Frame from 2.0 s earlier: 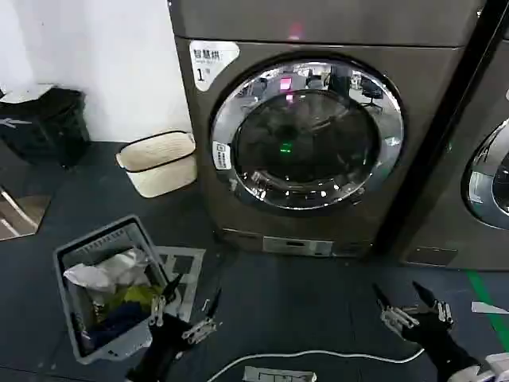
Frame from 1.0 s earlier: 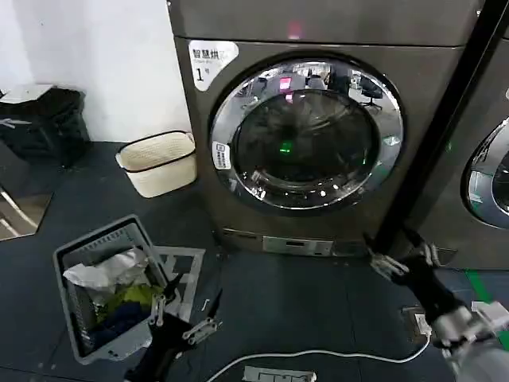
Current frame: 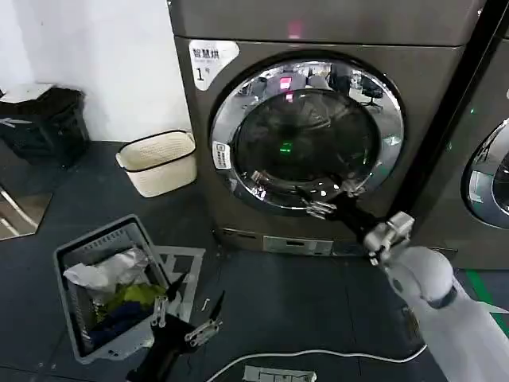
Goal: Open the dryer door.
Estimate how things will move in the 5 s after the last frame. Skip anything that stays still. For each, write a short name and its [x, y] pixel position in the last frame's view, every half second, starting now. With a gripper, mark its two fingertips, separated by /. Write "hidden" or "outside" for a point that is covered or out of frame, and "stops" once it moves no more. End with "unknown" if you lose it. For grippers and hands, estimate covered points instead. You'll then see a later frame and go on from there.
round glass dryer door with chrome rim: [307, 135] [307, 135] [307, 135] [307, 135] [307, 134] [308, 133] [306, 137] [304, 144] [305, 154] [308, 163] [314, 172]
left gripper: [188, 272]/[224, 290] [188, 272]/[225, 290] [181, 272]/[220, 287] [181, 272]/[220, 288] [182, 271]/[220, 288] [183, 272]/[220, 289] [180, 272]/[219, 288] [177, 267]/[214, 283] [168, 253]/[202, 274] [165, 238]/[198, 260] [190, 221]/[220, 243]
right gripper: [295, 187]/[327, 171] [266, 177]/[299, 160] [241, 174]/[268, 155] [222, 170]/[251, 153] [216, 169]/[243, 151] [213, 170]/[237, 151] [206, 180]/[232, 158] [204, 195]/[228, 166] [211, 214]/[233, 177] [237, 230]/[256, 192] [275, 237]/[295, 199]

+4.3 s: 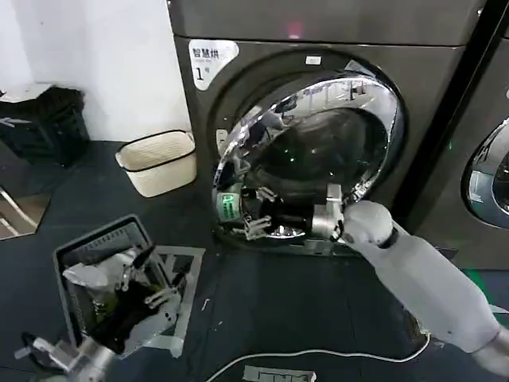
round glass dryer door with chrome rim: [306, 160] [312, 168] [317, 177] [323, 185] [350, 201] [376, 216] [440, 233] [470, 222] [478, 213] stops
left gripper: [155, 244]/[189, 267] [180, 227]/[211, 250] [204, 210]/[233, 233] [229, 193]/[255, 216] [275, 193]/[302, 217] [321, 193]/[348, 218] [370, 195]/[393, 227] [396, 193]/[421, 225] [405, 195]/[440, 226] [314, 209]/[345, 236] [189, 225]/[216, 244]
right gripper: [221, 228]/[241, 189] [260, 234]/[279, 196] [299, 241]/[318, 203] [337, 247]/[356, 209] outside outside outside outside outside outside outside

